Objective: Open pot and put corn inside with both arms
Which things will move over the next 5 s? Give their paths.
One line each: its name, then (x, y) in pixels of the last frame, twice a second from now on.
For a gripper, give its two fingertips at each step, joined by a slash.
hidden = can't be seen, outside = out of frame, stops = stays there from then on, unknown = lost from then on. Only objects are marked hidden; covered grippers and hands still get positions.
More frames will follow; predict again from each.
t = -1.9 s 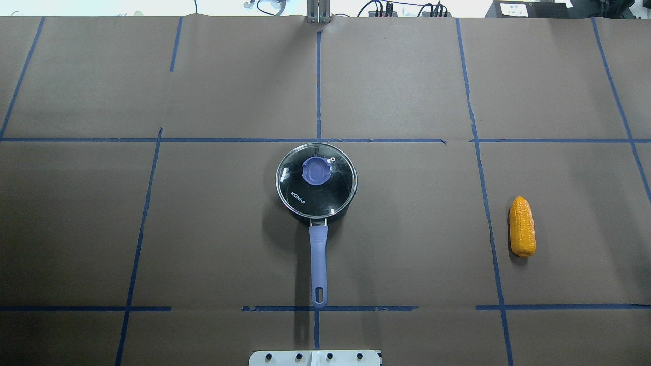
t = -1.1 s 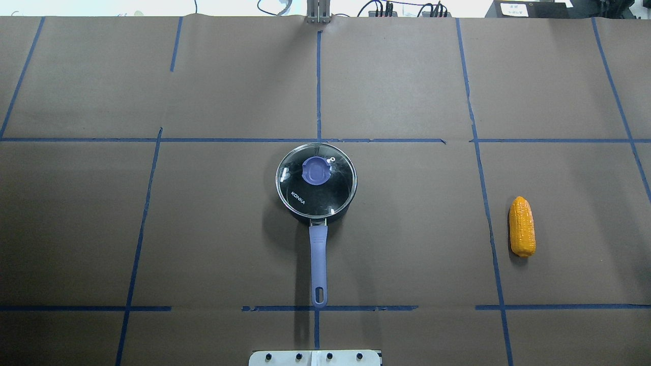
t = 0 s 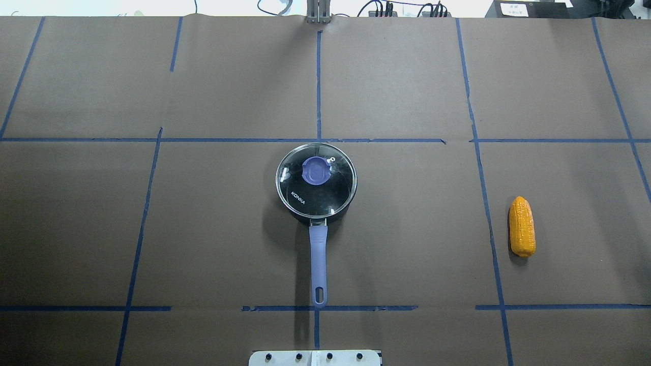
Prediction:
glass lid with blue knob: (316, 180) (316, 180) (316, 180) (316, 180) (316, 180) (316, 180) (316, 180) (316, 180) (318, 180) (311, 172) (242, 174)
robot's left gripper: outside outside outside/(36, 163) (152, 174)/(195, 168) (249, 166)/(295, 164) (276, 161)/(319, 163) (291, 163)/(333, 165) (297, 170)/(337, 172) (304, 172)/(331, 173) (300, 163)/(328, 165) (227, 163)/(255, 169)

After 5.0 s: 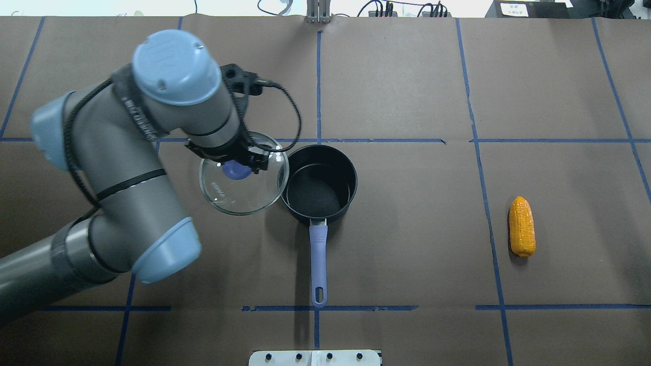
glass lid with blue knob: (243, 174) (207, 185) (192, 195) (191, 204) stops
yellow corn cob: (522, 227) (522, 227) (522, 227) (522, 227) (522, 227) (522, 227) (522, 227) (522, 227) (525, 227) (497, 217) (409, 188)
robot's left gripper: (229, 163)/(257, 168) (192, 175)/(217, 181) (179, 185)/(203, 191) (178, 194)/(202, 199) (170, 187)/(205, 195) (113, 174)/(154, 178) (67, 182)/(111, 183) stops
robot's right gripper: outside outside outside outside outside (615, 167)/(650, 168) (540, 191)/(576, 197) (516, 217)/(553, 223) (510, 225)/(542, 228) (492, 217)/(507, 219) (395, 185)/(411, 188)

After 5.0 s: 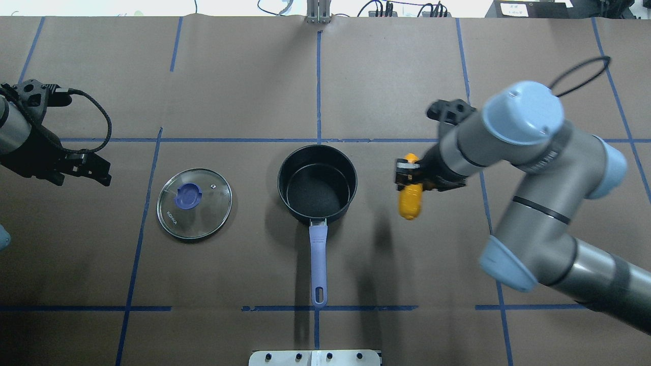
yellow corn cob: (410, 188) (368, 189) (325, 190) (318, 192) stops
robot's left gripper: (63, 181)/(107, 181) (62, 181)/(107, 181) (63, 181)/(107, 181) (60, 182)/(104, 182) (9, 179)/(54, 185) outside outside outside outside outside outside
robot's right gripper: (398, 186)/(414, 189) (315, 166)/(332, 171) (308, 183)/(324, 188) (309, 179)/(335, 187) (405, 158)/(444, 170) (559, 149)/(596, 152) outside outside stops

